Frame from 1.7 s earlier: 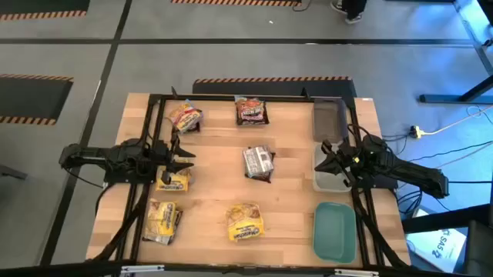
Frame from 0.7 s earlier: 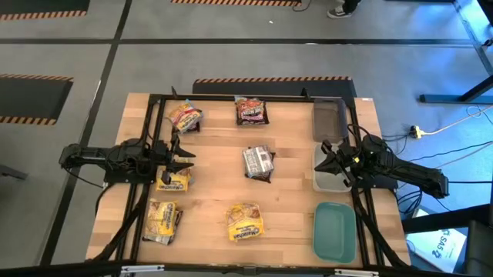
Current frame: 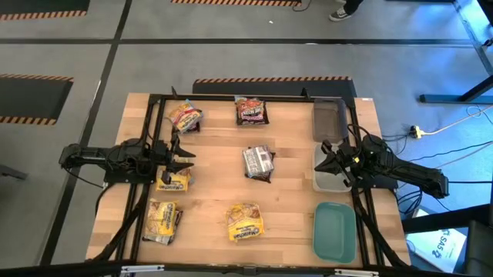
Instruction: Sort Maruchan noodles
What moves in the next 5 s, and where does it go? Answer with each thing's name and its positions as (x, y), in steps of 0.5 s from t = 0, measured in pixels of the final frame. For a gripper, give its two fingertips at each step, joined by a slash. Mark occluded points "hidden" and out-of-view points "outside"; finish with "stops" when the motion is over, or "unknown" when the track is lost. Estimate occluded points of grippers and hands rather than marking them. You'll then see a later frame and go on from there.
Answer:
robot's left gripper: (195, 156)/(194, 163) (191, 149)/(189, 156) (185, 131)/(185, 138) (201, 131)/(202, 138) (237, 143)/(238, 150) (255, 154)/(255, 161) (253, 147)/(255, 153) (247, 150)/(249, 157) (244, 159)/(245, 166) (245, 153)/(246, 161) (245, 155)/(245, 165)
robot's right gripper: (315, 170)/(315, 170) (315, 169)/(315, 169) (312, 158)/(312, 158) (309, 150)/(309, 150) (306, 150)/(306, 150) (306, 150)/(305, 148) (300, 151)/(299, 141) (284, 160)/(283, 150) (272, 163)/(273, 153) stops

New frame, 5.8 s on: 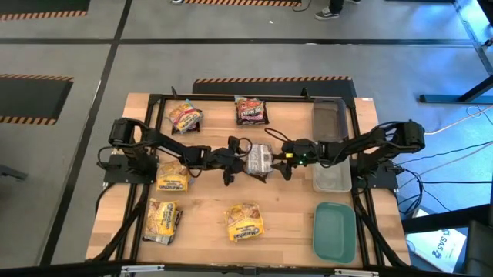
pale blue Maruchan noodle packet: (258, 159) (259, 159) (259, 159) (260, 162) (259, 162) (264, 158) (270, 154) (269, 152) (267, 151) stops
robot's left gripper: (249, 154)/(248, 163) (253, 152)/(251, 160) (254, 154)/(251, 161) (257, 161)/(253, 167) (256, 158)/(254, 164) (260, 155)/(259, 160) (264, 149)/(265, 154) (262, 147)/(264, 152) (263, 147)/(264, 152) (259, 144)/(260, 151) (246, 151)/(246, 159)
robot's right gripper: (270, 165)/(274, 158) (270, 163)/(274, 155) (270, 163)/(274, 156) (270, 164)/(273, 156) (269, 165)/(272, 157) (273, 161)/(274, 151) (289, 153)/(288, 142) (280, 158)/(281, 143) (273, 158)/(273, 149) (273, 155)/(273, 151) (275, 159)/(274, 155)

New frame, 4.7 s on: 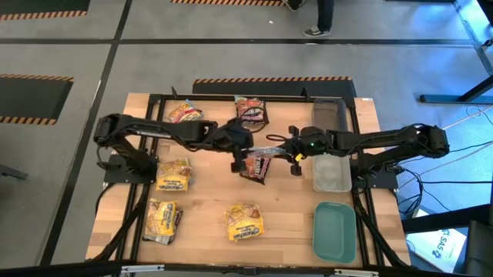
pale blue Maruchan noodle packet: (266, 152) (265, 153) (264, 154) (264, 151) (269, 140) (268, 137) (264, 142) (259, 146) (258, 146) stops
robot's left gripper: (252, 143)/(252, 151) (240, 153)/(241, 160) (241, 149)/(243, 158) (242, 147)/(245, 158) (242, 149)/(246, 165) (246, 147)/(249, 162) (245, 141)/(250, 155) (257, 143)/(260, 157) (258, 148)/(260, 154) (255, 151)/(256, 157) (255, 151)/(256, 157)
robot's right gripper: (275, 157)/(275, 152) (274, 159)/(273, 154) (272, 159)/(272, 154) (274, 156)/(273, 151) (279, 145)/(278, 141) (278, 141)/(278, 137) (273, 145)/(272, 140) (264, 152)/(263, 146) (264, 152)/(262, 143) (277, 143)/(276, 128) (256, 154)/(254, 140)

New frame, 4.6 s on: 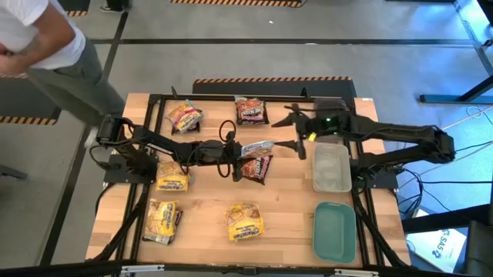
pale blue Maruchan noodle packet: (257, 149) (257, 149) (256, 149) (268, 140) (298, 116) (319, 100) (323, 107) (321, 111) (317, 112) (311, 112) (305, 112)
translucent gray container: (330, 120) (330, 120) (330, 120) (330, 120) (330, 120) (330, 120) (329, 120) (325, 120) (320, 121) (312, 122) (303, 123)
robot's right gripper: (273, 145)/(271, 130) (257, 155)/(255, 141) (256, 153)/(255, 149) (266, 149)/(265, 145) (306, 115)/(307, 110) (327, 103)/(329, 99) (330, 112)/(331, 109) (321, 114)/(322, 110) (318, 114)/(320, 111) (315, 128)/(315, 124) (303, 115)/(304, 111)

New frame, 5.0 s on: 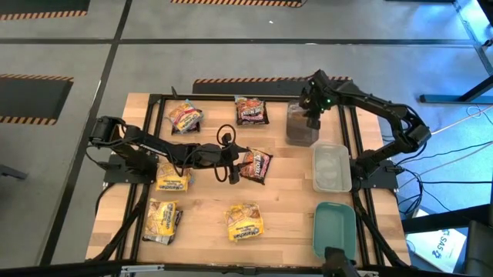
pale blue Maruchan noodle packet: (305, 112) (306, 108) (307, 106) (308, 104) stops
robot's left gripper: (250, 151)/(253, 162) (250, 151)/(253, 162) (250, 151)/(253, 162) (250, 151)/(253, 161) (249, 145)/(253, 155) (236, 118)/(242, 129) (198, 109)/(207, 116) (192, 113)/(200, 121) (191, 117)/(196, 122) (194, 119)/(194, 120) (197, 121)/(197, 121)
robot's right gripper: (303, 115)/(304, 111) (306, 109)/(307, 106) (308, 108)/(311, 101) (311, 106)/(315, 98) (301, 109)/(305, 102) (267, 143)/(265, 132) (266, 151)/(265, 140) stops

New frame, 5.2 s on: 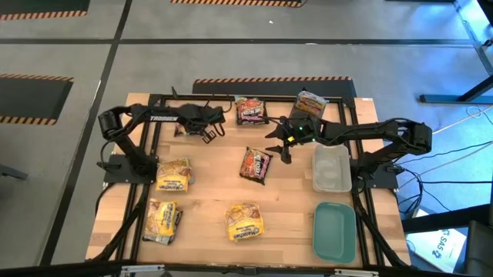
multicolored Maruchan noodle packet: (190, 122) (204, 133) (220, 143) (237, 149) (240, 152) (242, 152) (242, 151) (245, 149) (249, 146) (258, 153) (256, 162)
black and red noodle packet: (189, 124) (198, 129) (206, 135) stops
robot's left gripper: (199, 123)/(199, 123) (213, 130)/(213, 130) (228, 141)/(228, 141) (241, 144)/(241, 144) (243, 147)/(243, 147) (245, 147)/(245, 147) (244, 146)/(245, 147) (236, 141)/(239, 146) (232, 131)/(236, 138) (237, 131)/(242, 140) (251, 145)/(250, 150)
robot's right gripper: (265, 148)/(265, 138) (265, 148)/(265, 138) (264, 147)/(264, 137) (263, 151)/(263, 141) (254, 152)/(253, 140) (248, 157)/(246, 144) (247, 151)/(247, 148) (249, 148)/(248, 146) (254, 144)/(253, 142) (265, 150)/(263, 148) (263, 162)/(261, 160)

